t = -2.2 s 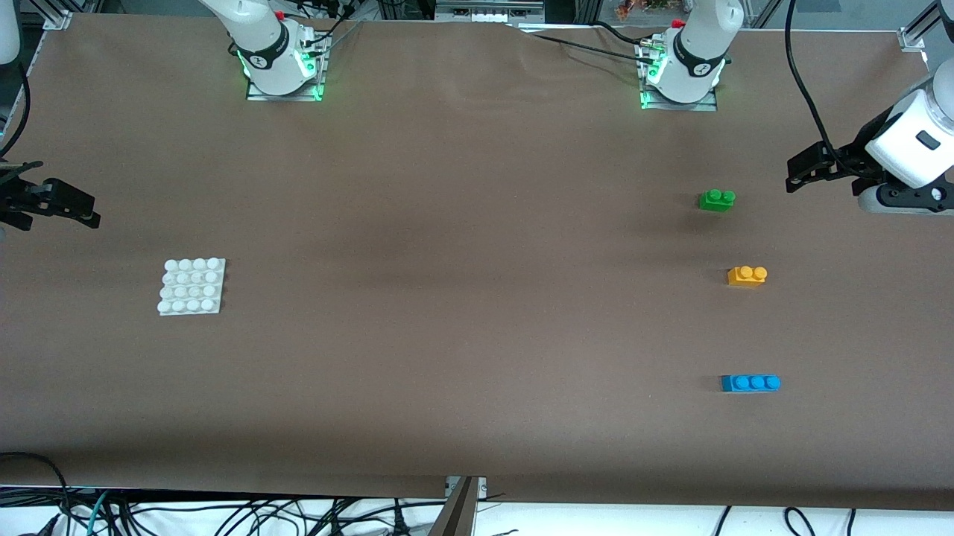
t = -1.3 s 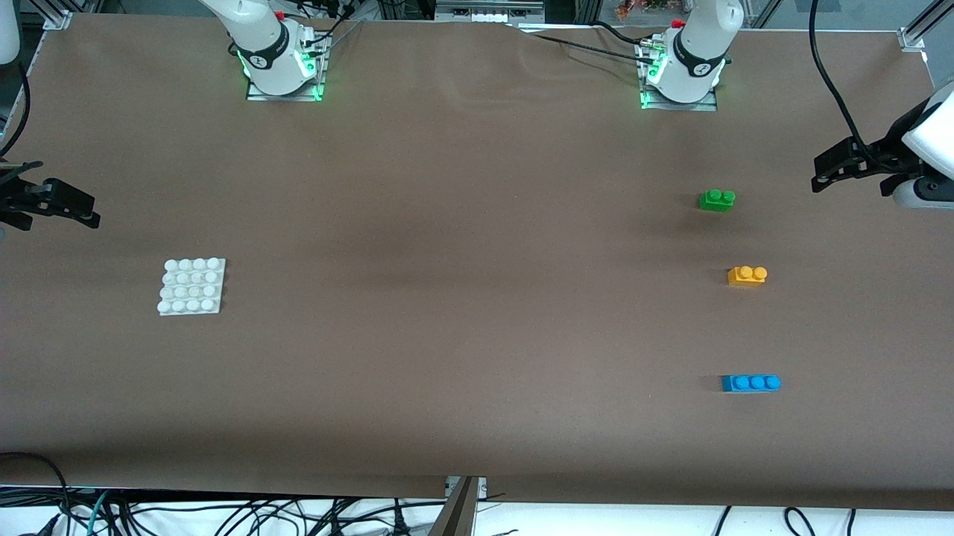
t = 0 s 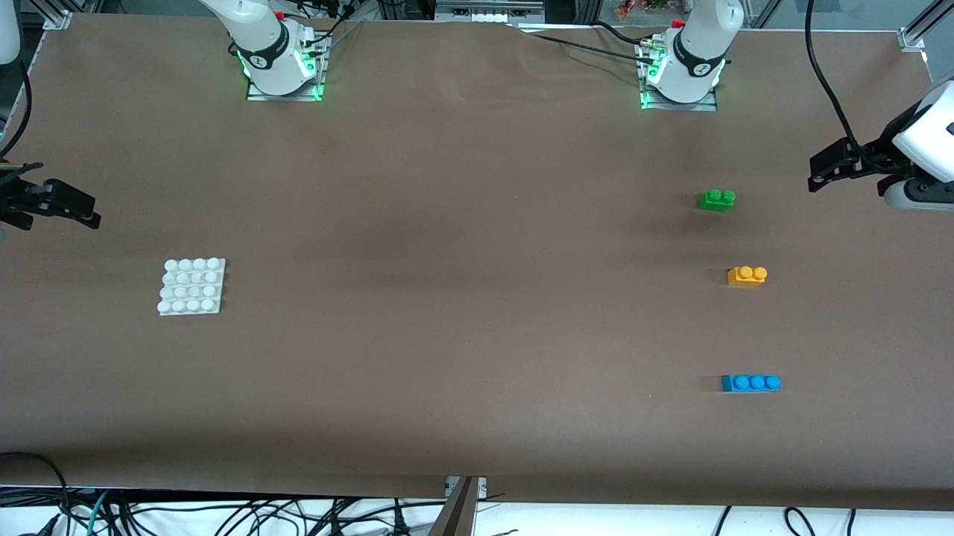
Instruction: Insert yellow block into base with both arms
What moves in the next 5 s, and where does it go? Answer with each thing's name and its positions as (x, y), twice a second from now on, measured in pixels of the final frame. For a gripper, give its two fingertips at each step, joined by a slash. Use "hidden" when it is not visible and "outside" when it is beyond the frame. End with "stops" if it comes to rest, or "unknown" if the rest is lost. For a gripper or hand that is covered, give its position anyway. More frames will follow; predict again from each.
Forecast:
robot's right gripper: (32, 224)/(95, 223) (43, 229)/(103, 228) (62, 242)/(116, 243) (90, 255)/(139, 256) (134, 279)/(177, 280) (163, 279)/(202, 280) stops

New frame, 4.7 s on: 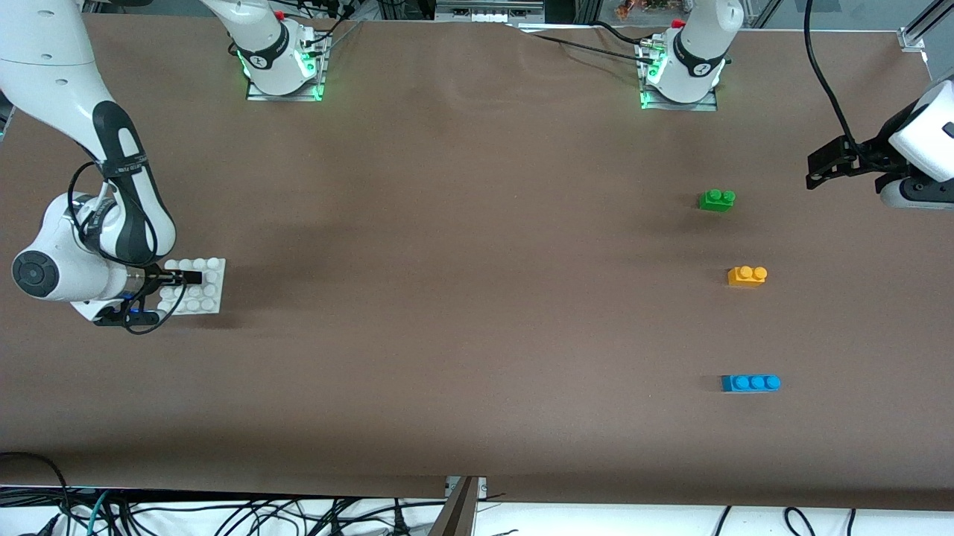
white studded base: (192, 286) (192, 286) (192, 286) (192, 286) (198, 287) (221, 294) (259, 303) (307, 309) (351, 310) (384, 309) (424, 301)
robot's right gripper: (159, 279)/(197, 278) (161, 277)/(199, 276) (162, 276)/(200, 276) (162, 277)/(200, 276) (168, 278)/(206, 277) (190, 285)/(228, 283) (226, 297)/(264, 292) (279, 303)/(317, 300) (323, 300)/(362, 299) (356, 299)/(394, 299) (392, 294)/(430, 295)

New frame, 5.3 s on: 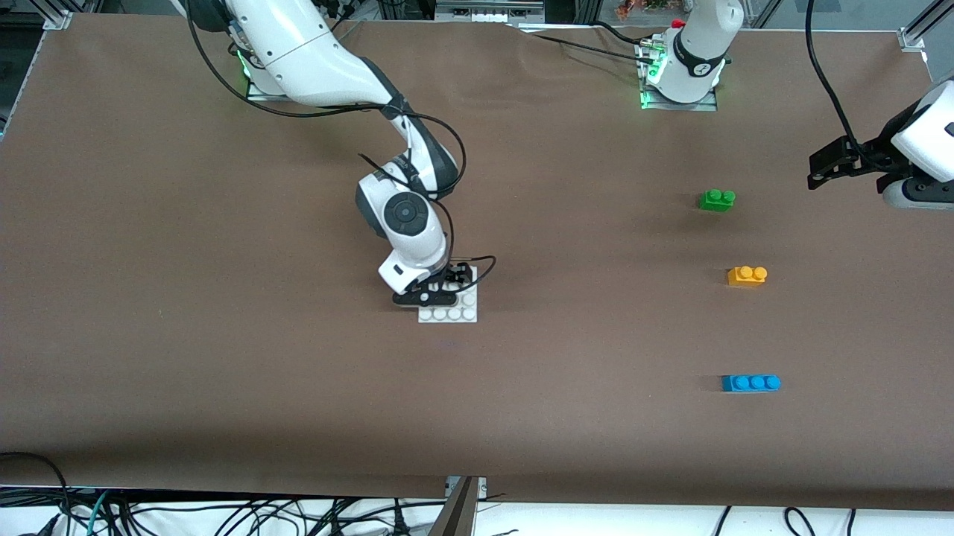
white studded base: (449, 295) (468, 285) (484, 279) (493, 276) (499, 274) stops
robot's left gripper: (812, 182)/(876, 185) (812, 182)/(876, 185) (812, 182)/(876, 185) (812, 182)/(876, 185) (812, 182)/(876, 185) (812, 183)/(876, 185) (814, 186)/(878, 189) (810, 187)/(875, 189) (812, 187)/(877, 189) (801, 197)/(862, 199) (776, 202)/(832, 205)
robot's right gripper: (419, 285)/(457, 286) (441, 275)/(479, 275) (457, 268)/(494, 270) (467, 263)/(505, 266) (474, 261)/(511, 266) (478, 260)/(515, 262) (478, 260)/(516, 262) (474, 266)/(513, 267) (444, 290)/(487, 290) (346, 335)/(393, 337) (270, 355)/(318, 360)

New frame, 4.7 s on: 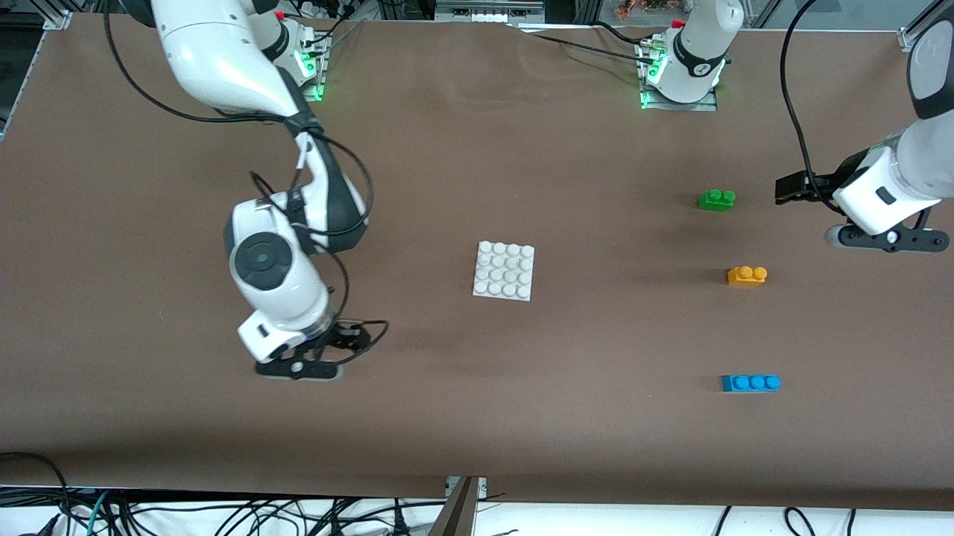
robot's left gripper: (781, 197)/(838, 201) (775, 203)/(831, 207) (783, 202)/(840, 205) (830, 168)/(893, 175) (847, 182)/(897, 194) (838, 181)/(902, 191) (806, 183)/(866, 187) (762, 205)/(810, 208) (737, 231)/(778, 233) (733, 249)/(772, 253) (728, 261)/(765, 264)
robot's right gripper: (307, 348)/(354, 351) (235, 358)/(286, 362) (56, 330)/(116, 339) (10, 274)/(75, 276) outside/(59, 237) outside/(65, 232) stops

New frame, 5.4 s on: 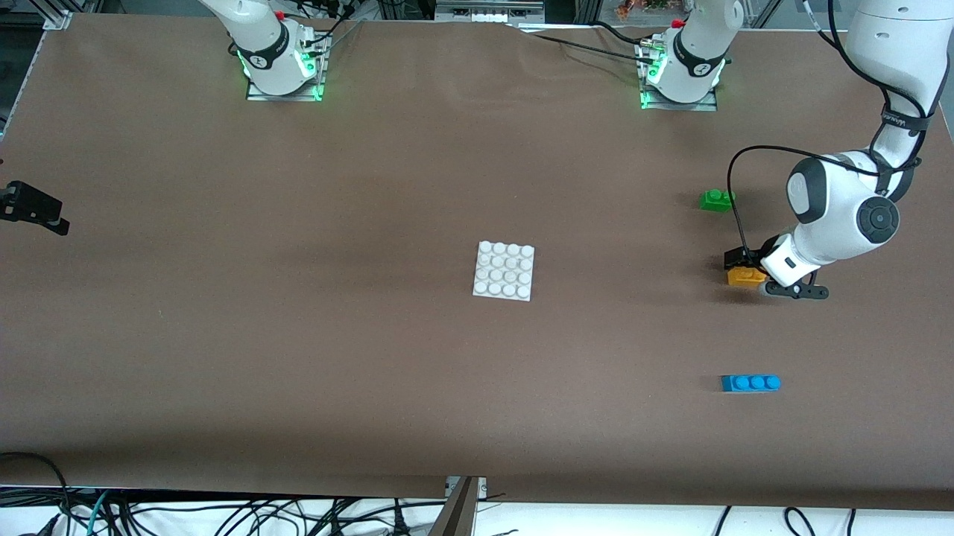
yellow block: (747, 275) (747, 275) (745, 275) (746, 273) (683, 258) (616, 243) hidden hidden hidden hidden hidden
robot's left gripper: (727, 265)/(764, 269) (727, 272)/(763, 275) (728, 274)/(756, 277) (731, 273)/(757, 276) (699, 261)/(728, 263) (594, 240)/(623, 241) (501, 244)/(530, 244) (487, 243)/(515, 243) (494, 255)/(522, 255) stops

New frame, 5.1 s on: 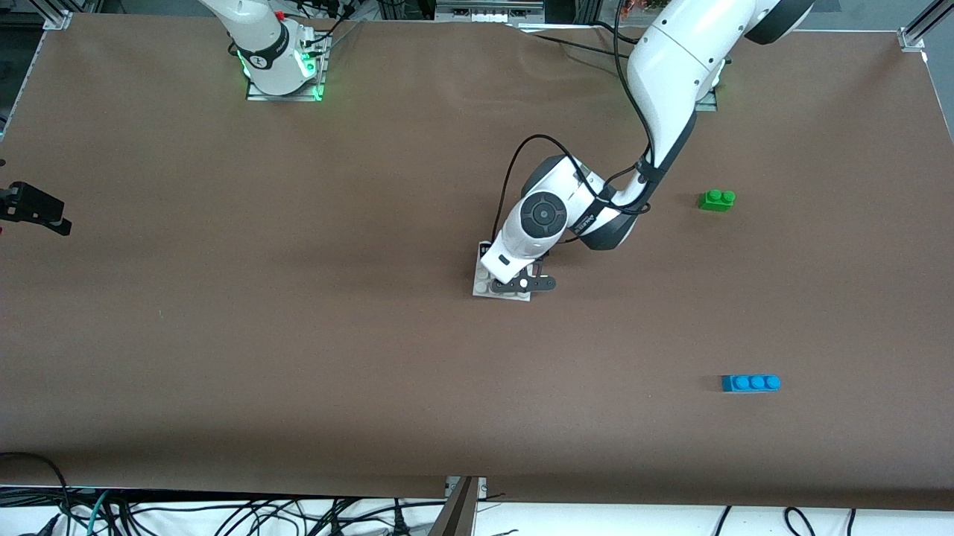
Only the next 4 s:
robot's left gripper: (492, 258)/(519, 257) (488, 257)/(516, 256) (482, 263)/(521, 261) (503, 259)/(545, 256) (564, 260)/(610, 257) (644, 212)/(696, 209) (761, 189)/(817, 182) (783, 202)/(841, 194) (786, 205)/(843, 197)

